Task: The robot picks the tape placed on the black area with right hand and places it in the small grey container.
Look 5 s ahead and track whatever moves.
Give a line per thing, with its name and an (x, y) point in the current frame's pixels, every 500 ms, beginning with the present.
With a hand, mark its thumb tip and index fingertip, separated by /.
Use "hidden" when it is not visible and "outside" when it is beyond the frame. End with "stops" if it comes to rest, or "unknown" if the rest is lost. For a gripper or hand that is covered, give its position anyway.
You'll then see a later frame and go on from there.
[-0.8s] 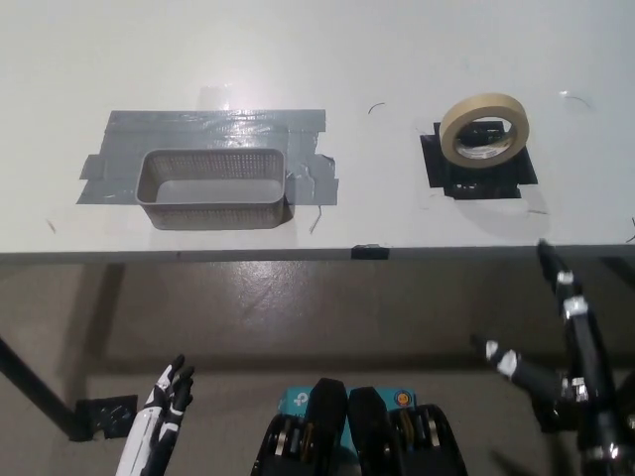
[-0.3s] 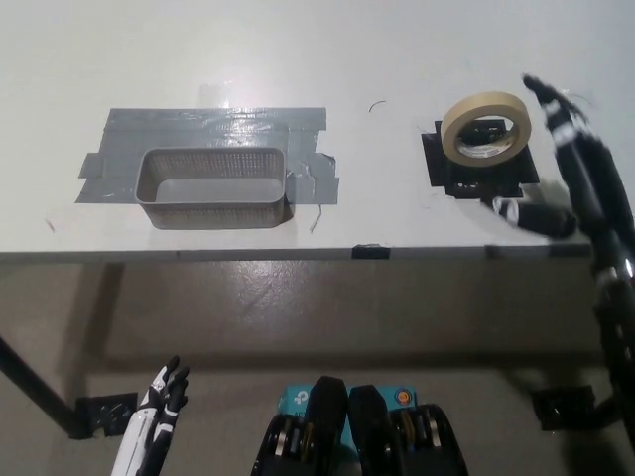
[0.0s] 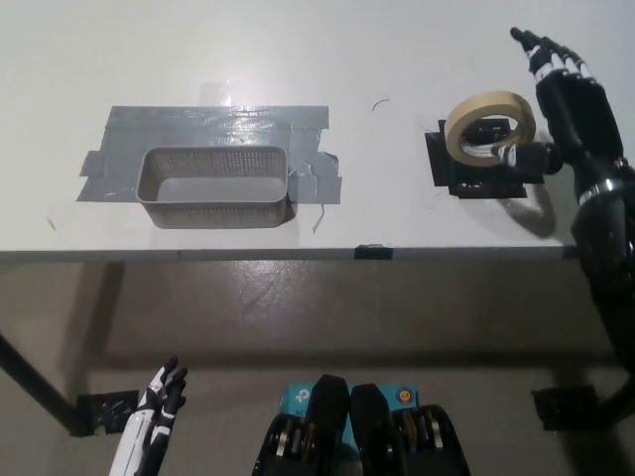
beige masking tape roll: (486, 129) (486, 129) (486, 129) (486, 129) (486, 129) (486, 129) (486, 129) (486, 86) (474, 26) (386, 17) (249, 65)
left robot hand: (183, 383)/(174, 360) (182, 401)/(174, 378) (188, 398)/(179, 374) (188, 402)/(180, 373) (188, 404)/(181, 371) (189, 399)/(183, 364) (192, 398)/(187, 362) (195, 395)/(189, 357) (198, 389)/(191, 350) (207, 387)/(195, 347) (228, 384)/(216, 342)
right robot hand: (470, 150)/(514, 32) (518, 178)/(531, 70) (517, 149)/(538, 41) (507, 146)/(527, 41) (494, 140)/(513, 37) (481, 138)/(498, 35) (486, 141)/(494, 62) (492, 88)/(491, 45) (482, 16)/(476, 0) (397, 10)/(386, 0) (257, 55)/(236, 10)

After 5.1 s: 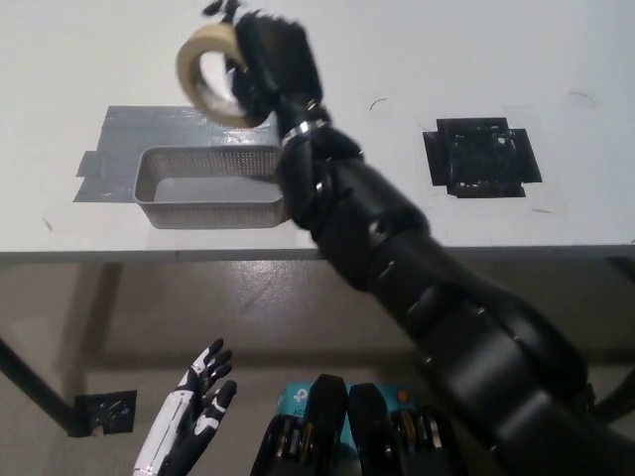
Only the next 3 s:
beige masking tape roll: (223, 75) (220, 140) (230, 169) stops
left robot hand: (232, 384)/(220, 341) (240, 379)/(232, 337) (232, 373)/(237, 336) (237, 369)/(240, 330) (247, 373)/(239, 335) (230, 369)/(239, 336) (230, 375)/(239, 342)
right robot hand: (230, 65)/(206, 12) (220, 126)/(196, 86) (225, 162)/(216, 70) (247, 182)/(236, 78) (296, 170)/(295, 100) (388, 188)/(408, 103) (464, 338)/(486, 235)

